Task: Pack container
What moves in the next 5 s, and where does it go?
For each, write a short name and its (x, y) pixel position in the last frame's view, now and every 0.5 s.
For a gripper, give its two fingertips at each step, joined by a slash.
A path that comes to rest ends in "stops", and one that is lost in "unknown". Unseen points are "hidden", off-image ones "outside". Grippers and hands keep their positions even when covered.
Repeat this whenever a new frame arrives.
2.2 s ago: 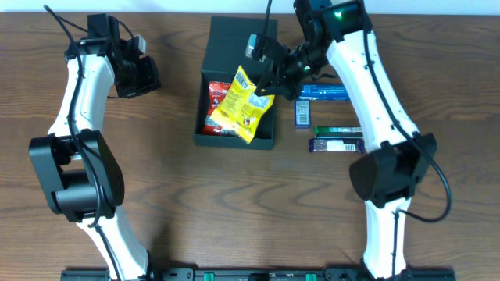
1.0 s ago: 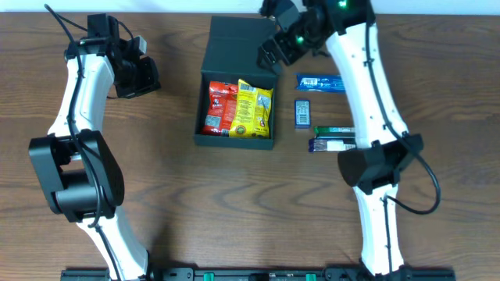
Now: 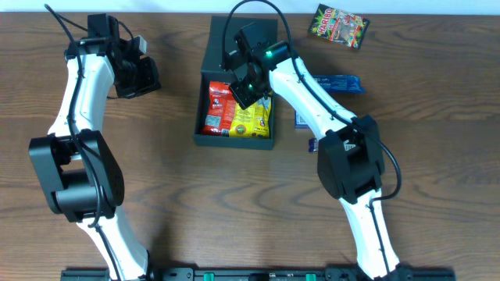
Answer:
robot's right gripper: (239, 100)/(239, 100) (249, 107)/(249, 107) (231, 90)/(231, 90) (238, 108)/(238, 108) (231, 112)/(231, 112) (228, 90)/(229, 89) (271, 20)/(311, 7) (320, 14)/(356, 16) (333, 8)/(365, 13) (333, 23)/(362, 29) (334, 39)/(359, 43)

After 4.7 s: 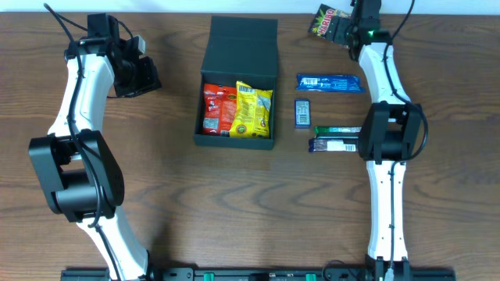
Haribo candy bag: (338, 27) (340, 39) (342, 45) (334, 33) (290, 32) (243, 67) (227, 99) (224, 116) stops
robot's left gripper: (155, 86)/(160, 84) (155, 86)/(160, 84) (155, 84)/(160, 82) (155, 81)/(160, 79) (154, 79)/(159, 77) (146, 78)/(151, 76) (129, 79)/(135, 76) stops
robot's right gripper: (333, 28)/(361, 33) (335, 46)/(359, 49) (346, 47)/(351, 47) (345, 28)/(346, 28) (294, 20)/(294, 20) (244, 69)/(244, 69) (230, 102)/(230, 102) (230, 117)/(231, 117) (221, 116)/(257, 114) (228, 86)/(228, 86) (291, 82)/(291, 82)

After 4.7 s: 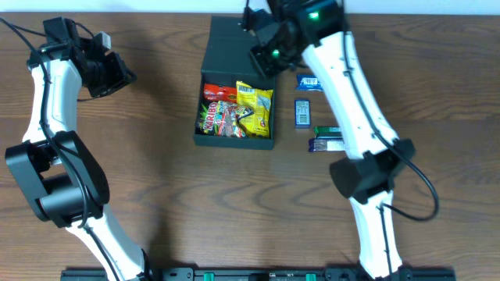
robot's left gripper: (130, 79)/(135, 76) (133, 82)/(138, 79) (151, 82)/(156, 80) (157, 82)/(162, 80) (157, 82)/(162, 80) (157, 82)/(162, 80) (157, 83)/(162, 81) stops
robot's right gripper: (253, 71)/(253, 71) (269, 86)/(269, 86) (232, 129)/(232, 129) (232, 128)/(232, 128) (231, 125)/(231, 125) (291, 60)/(324, 76) (308, 41)/(328, 74) (330, 59)/(334, 95) (329, 55)/(332, 89) (326, 68)/(329, 97) (329, 78)/(332, 98)

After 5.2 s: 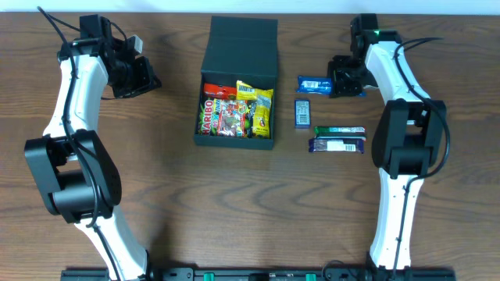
long blue snack pack: (331, 86) (333, 86) (320, 57) (275, 61) (242, 83) (233, 85) (235, 83) (236, 87) (237, 91) stops
robot's left gripper: (155, 86)/(160, 84) (154, 86)/(160, 84) (154, 86)/(160, 84) (150, 89)/(154, 88) (136, 90)/(140, 88) stops
robot's right gripper: (331, 80)/(333, 97) (332, 81)/(334, 94) (335, 36)/(339, 50) (266, 50)/(273, 63) (243, 80)/(249, 93) (231, 78)/(235, 93) (234, 76)/(236, 91) (232, 75)/(236, 102) (201, 54)/(213, 90) (203, 17)/(228, 41) (271, 42)/(301, 39)

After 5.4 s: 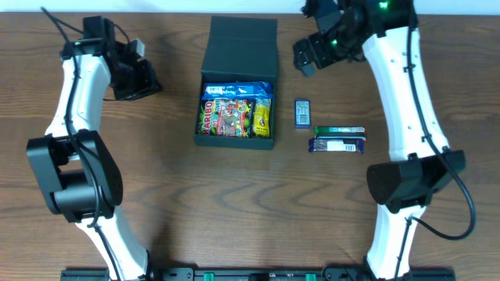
robot's left gripper: (156, 90)/(161, 88) (169, 89)/(176, 87) stops
robot's right gripper: (296, 64)/(332, 49) (311, 103)/(344, 94) (326, 126)/(355, 119) (335, 131)/(371, 122) (332, 134)/(366, 128) (319, 110)/(341, 139) (318, 108)/(324, 145) (324, 121)/(331, 157) (334, 117)/(338, 152) (336, 117)/(339, 151) (342, 117)/(345, 151)

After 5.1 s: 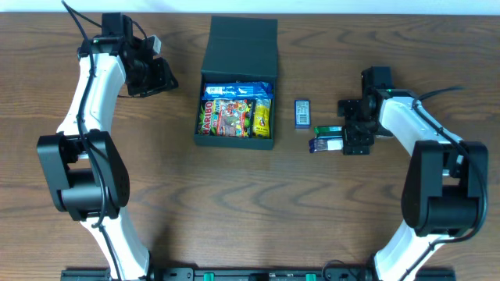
green candy bar: (340, 132) (340, 132) (339, 132) (339, 131) (336, 121) (315, 93) (273, 85) (242, 96) (238, 103) (242, 109) (247, 114)
dark purple candy bar: (337, 144) (336, 144) (336, 144) (337, 144) (335, 132) (318, 103) (282, 98) (247, 111) (236, 119) (236, 124) (236, 129)
robot's left gripper: (166, 87)/(178, 84) (166, 88)/(178, 85) (166, 88)/(178, 85) (166, 89)/(178, 86) (166, 89)/(178, 86) (166, 88)/(177, 85) (153, 89)/(165, 86) (144, 91)/(155, 87) stops
robot's right gripper: (341, 117)/(344, 151) (336, 122)/(339, 152) (336, 129)/(339, 151) (336, 132)/(339, 149) (332, 125)/(337, 140) (325, 92)/(332, 106) (261, 90)/(275, 99) (240, 96)/(251, 108) (227, 105)/(231, 122) (229, 92)/(235, 130) (205, 57)/(218, 95)

